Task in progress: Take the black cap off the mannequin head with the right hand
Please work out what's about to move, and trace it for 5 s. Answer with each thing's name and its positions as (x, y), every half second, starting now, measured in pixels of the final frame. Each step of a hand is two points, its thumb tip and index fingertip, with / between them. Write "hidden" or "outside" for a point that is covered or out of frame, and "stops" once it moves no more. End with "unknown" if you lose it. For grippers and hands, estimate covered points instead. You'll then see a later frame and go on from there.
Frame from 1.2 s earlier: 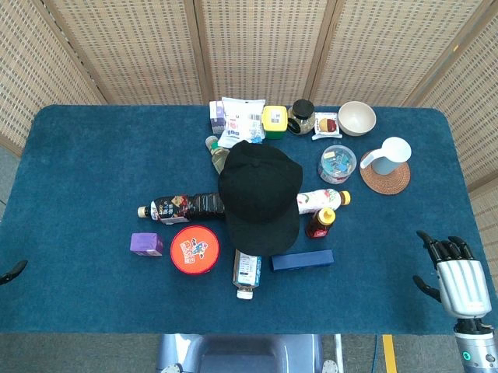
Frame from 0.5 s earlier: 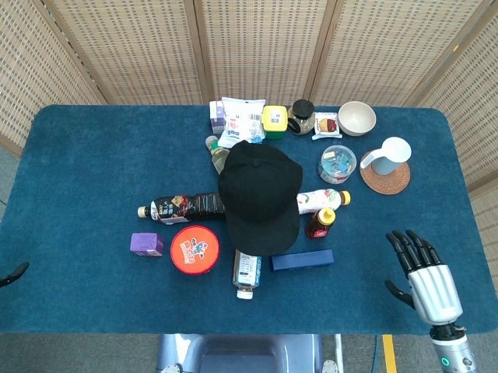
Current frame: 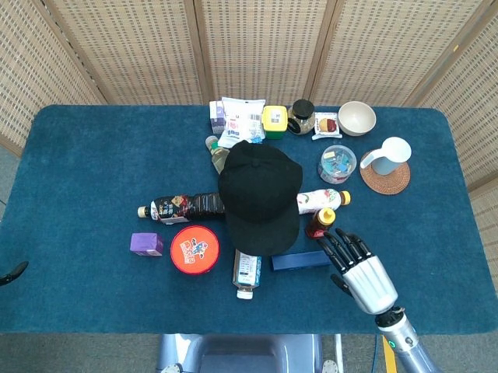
black cap: (261, 197) (261, 197) (261, 197) (261, 197) (260, 197) (261, 193) (262, 183) (269, 150) (307, 111) (339, 132) (359, 166)
left robot hand: (28, 262)/(0, 204) (29, 260)/(0, 201) (30, 259)/(0, 200) (30, 259)/(0, 200) (31, 260)/(0, 200) (33, 262)/(2, 202) (34, 264)/(5, 204) (35, 265)/(6, 205) (38, 266)/(11, 206) (42, 268)/(18, 208) (40, 269)/(16, 208)
right robot hand: (331, 276)/(317, 239) (302, 266)/(287, 240) (283, 258)/(270, 240) (279, 251)/(266, 238) (277, 246)/(263, 238) (279, 239)/(266, 235) (281, 223)/(268, 220) (286, 178)/(272, 171) (321, 131)/(307, 119) (354, 150)/(340, 139) (375, 187)/(361, 183)

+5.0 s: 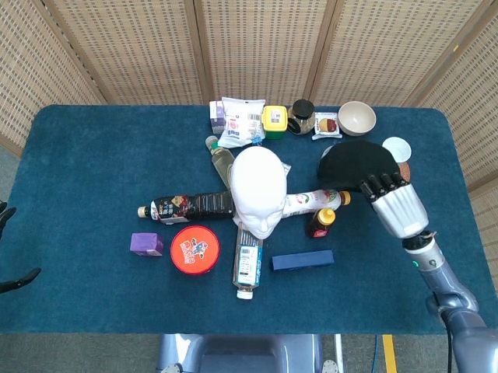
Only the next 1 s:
black cap: (359, 166) (368, 199) (370, 205)
right robot hand: (375, 187)/(361, 183) (371, 236)/(351, 205) (393, 274)/(380, 223)

